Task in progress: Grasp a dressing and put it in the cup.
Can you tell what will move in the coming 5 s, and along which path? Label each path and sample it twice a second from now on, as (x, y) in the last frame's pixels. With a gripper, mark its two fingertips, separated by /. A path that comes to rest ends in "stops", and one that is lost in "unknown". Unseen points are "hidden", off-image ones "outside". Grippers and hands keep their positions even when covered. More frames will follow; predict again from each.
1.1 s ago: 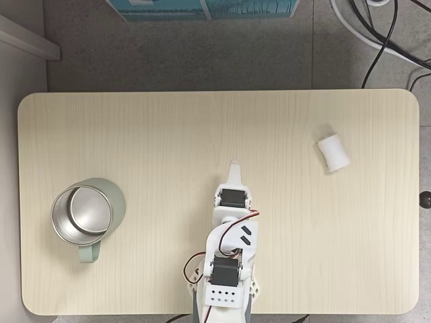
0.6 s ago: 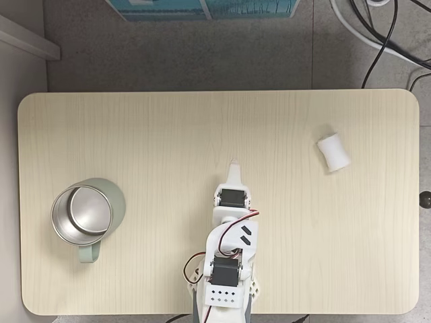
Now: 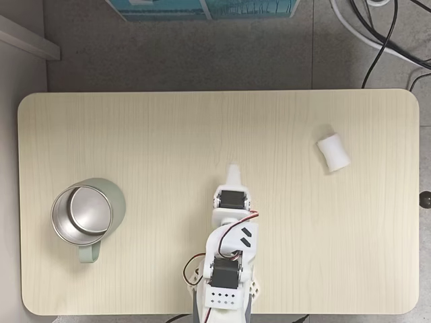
white gauze dressing roll: (334, 152) (334, 152) (334, 152) (334, 152) (334, 152) (333, 153) (333, 156) (335, 157) (317, 161) (203, 169) (125, 203)
white robot gripper: (234, 165)/(234, 162) (245, 168)/(245, 164) (311, 146)/(307, 150) (347, 140)/(324, 160) (349, 138)/(324, 164) (342, 143)/(324, 164) (338, 149)/(327, 163) (340, 151)/(329, 163) (324, 155)/(313, 168) (206, 158)/(205, 174) (119, 194)/(129, 206)

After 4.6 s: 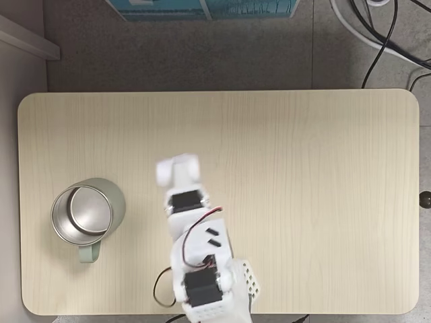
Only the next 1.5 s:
white gauze dressing roll: (178, 170) (112, 211) (81, 216) (68, 213)
white robot gripper: (179, 158)/(181, 175) (104, 202)/(116, 214) (72, 211)/(88, 219) (59, 211)/(76, 218)

